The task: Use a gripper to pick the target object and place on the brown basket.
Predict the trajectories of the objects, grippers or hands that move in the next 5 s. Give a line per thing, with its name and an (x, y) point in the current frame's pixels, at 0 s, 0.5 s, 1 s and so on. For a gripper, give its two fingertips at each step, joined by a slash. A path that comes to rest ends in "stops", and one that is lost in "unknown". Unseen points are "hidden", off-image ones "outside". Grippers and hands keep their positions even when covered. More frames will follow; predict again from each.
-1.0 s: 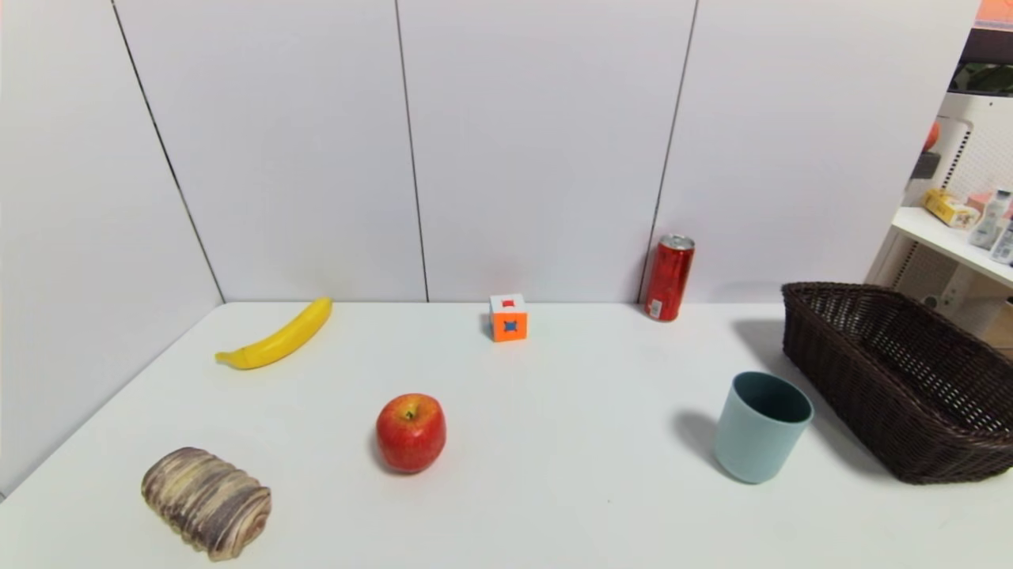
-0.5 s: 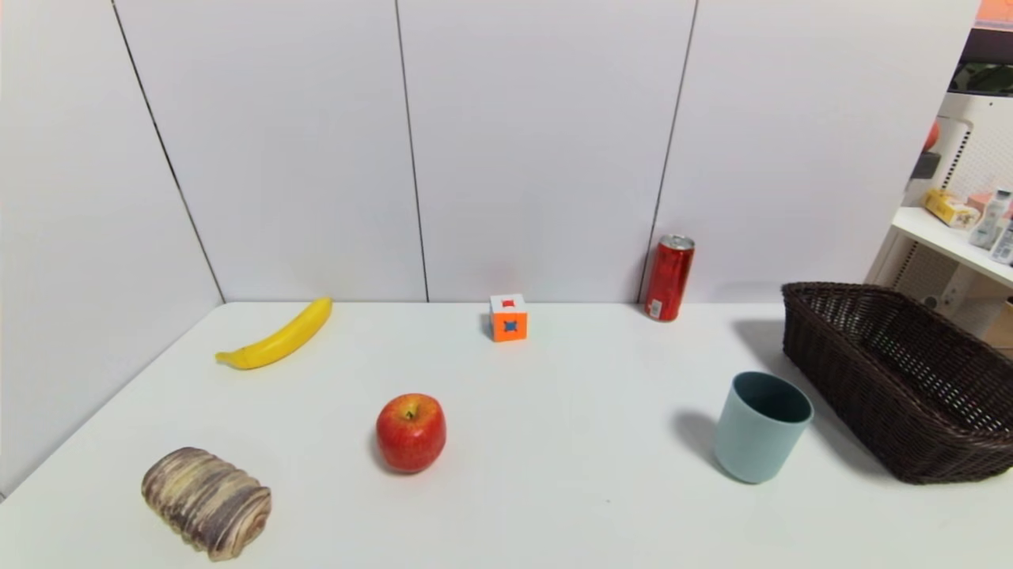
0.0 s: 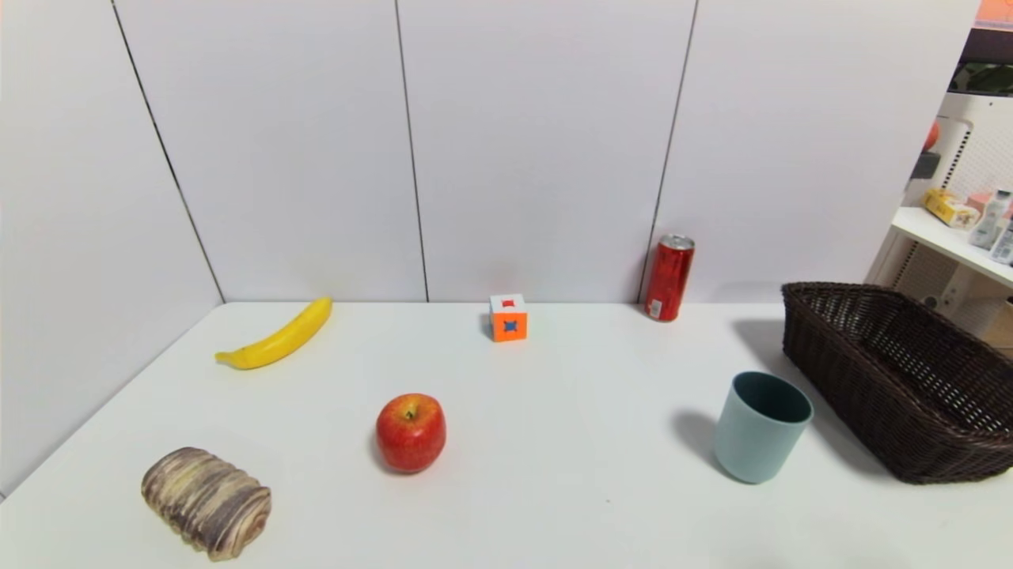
light blue cup: (763, 427) (763, 427) (763, 427) (763, 427) (763, 427) (763, 427) (763, 427) (763, 427) (763, 431) (764, 408) (787, 321)
robot's right gripper: outside (909, 248)/(1008, 227) (810, 305)/(886, 287) (777, 342)/(847, 326) (753, 361)/(816, 346) (716, 389)/(774, 367) (696, 413)/(753, 391) (702, 436)/(749, 416) (730, 430)/(734, 429) (740, 416)/(743, 414) (748, 322)/(751, 321)

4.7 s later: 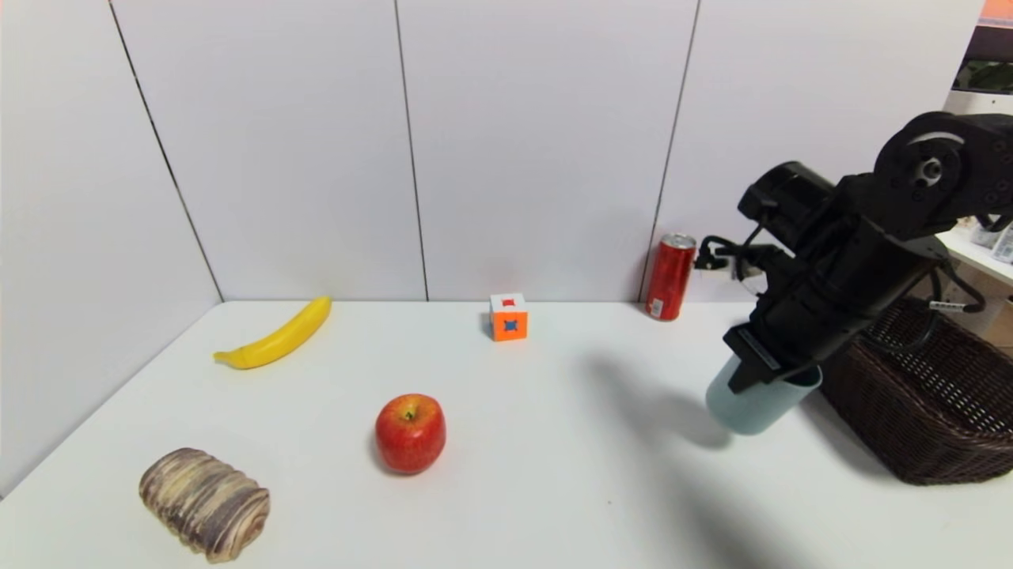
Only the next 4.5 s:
light blue cup: (761, 384) (809, 266) (861, 283) (913, 311) (897, 325) (881, 336) stops
robot's right gripper: (738, 382)/(741, 381) (787, 262)/(790, 261) (895, 245)/(898, 244) (893, 302)/(896, 302) (866, 330)/(899, 327) (869, 306)/(929, 299) (934, 248)/outside (987, 396)/outside (990, 542)/outside outside

